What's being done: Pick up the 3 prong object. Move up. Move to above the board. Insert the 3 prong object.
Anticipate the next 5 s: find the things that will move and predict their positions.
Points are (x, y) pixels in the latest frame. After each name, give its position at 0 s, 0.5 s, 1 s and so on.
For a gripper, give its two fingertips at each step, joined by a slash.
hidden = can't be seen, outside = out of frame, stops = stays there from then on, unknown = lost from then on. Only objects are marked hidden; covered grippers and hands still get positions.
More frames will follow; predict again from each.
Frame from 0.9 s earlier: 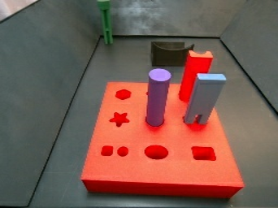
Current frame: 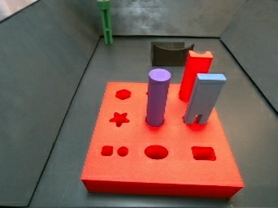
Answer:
green 3 prong object: (106, 22) (106, 22) (106, 22) (106, 22) (104, 22) (102, 22) (103, 17) (102, 11) (102, 7) (106, 5) (113, 2)
gripper: (133, 1)/(107, 1) (121, 5)/(97, 5) (113, 7)/(91, 8) (114, 7)/(91, 9) (108, 8)/(97, 9) (106, 8)/(96, 9) (107, 3)/(96, 3) outside outside outside outside

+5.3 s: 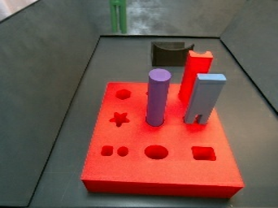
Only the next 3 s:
green 3 prong object: (118, 1) (129, 0) (142, 5) (154, 13) (164, 28) (162, 42) (158, 55)
gripper: outside outside outside outside (177, 2)/outside (176, 27)/(159, 20) (169, 42)/(154, 35)

